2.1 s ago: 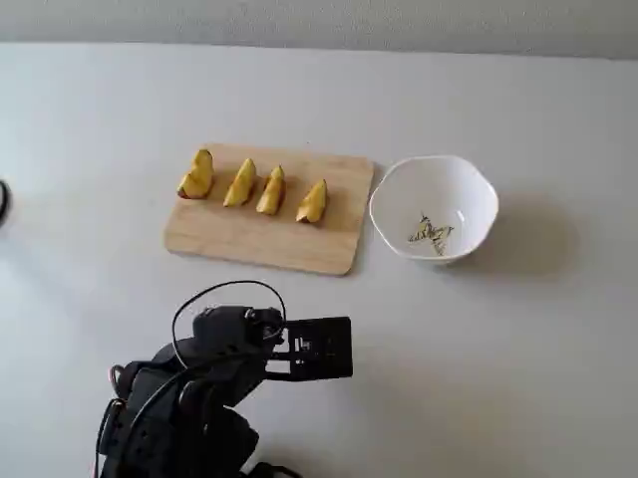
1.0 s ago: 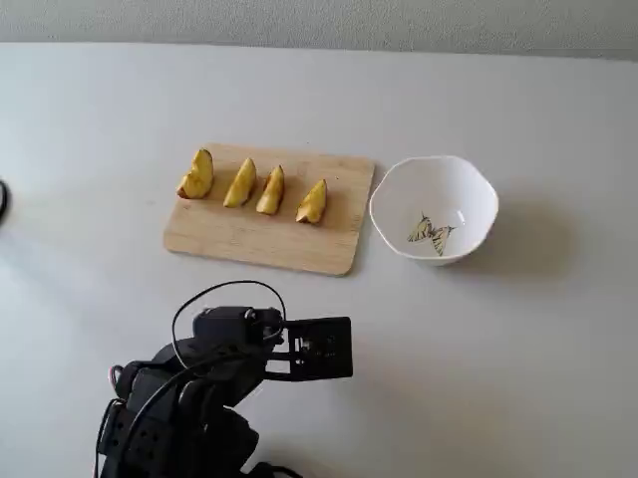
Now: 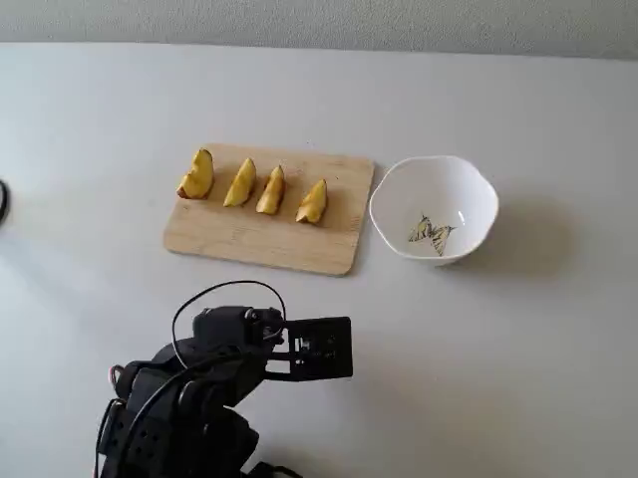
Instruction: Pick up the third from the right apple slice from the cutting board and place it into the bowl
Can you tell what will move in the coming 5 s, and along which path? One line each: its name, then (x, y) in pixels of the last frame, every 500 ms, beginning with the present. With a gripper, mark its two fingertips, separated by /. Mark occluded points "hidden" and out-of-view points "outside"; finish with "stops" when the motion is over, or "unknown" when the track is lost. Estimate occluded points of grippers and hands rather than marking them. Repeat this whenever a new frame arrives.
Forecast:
yellow apple slice: (240, 183) (240, 183) (240, 183) (240, 183) (240, 183) (240, 183) (241, 184) (248, 179) (245, 172) (325, 108) (411, 210)
gripper: (280, 326)/(280, 326) (280, 326)/(280, 326) (238, 325)/(238, 325) (213, 247)/(195, 234) (228, 191)/(195, 166) (242, 183)/(213, 160) (261, 190)/(237, 170) (257, 192)/(251, 187) (249, 182)/(243, 176) (335, 123)/(329, 113) (434, 197)/(429, 175)

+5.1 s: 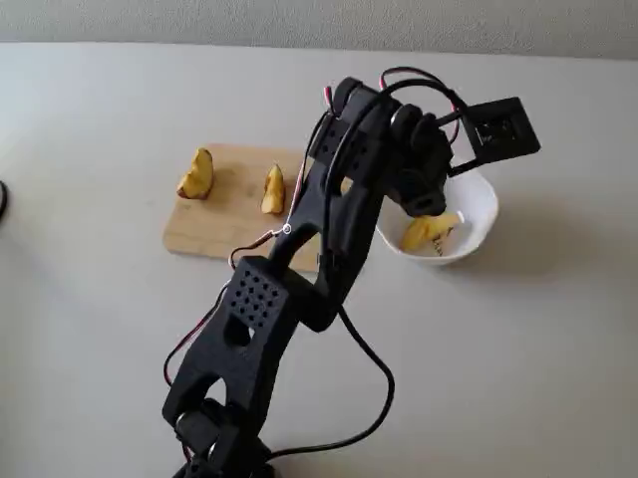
gripper: (434, 201)/(424, 162) (357, 105)/(348, 81) (55, 93)/(53, 91) (166, 232)/(166, 232) (274, 318)/(274, 318) (283, 329)/(283, 329) stops

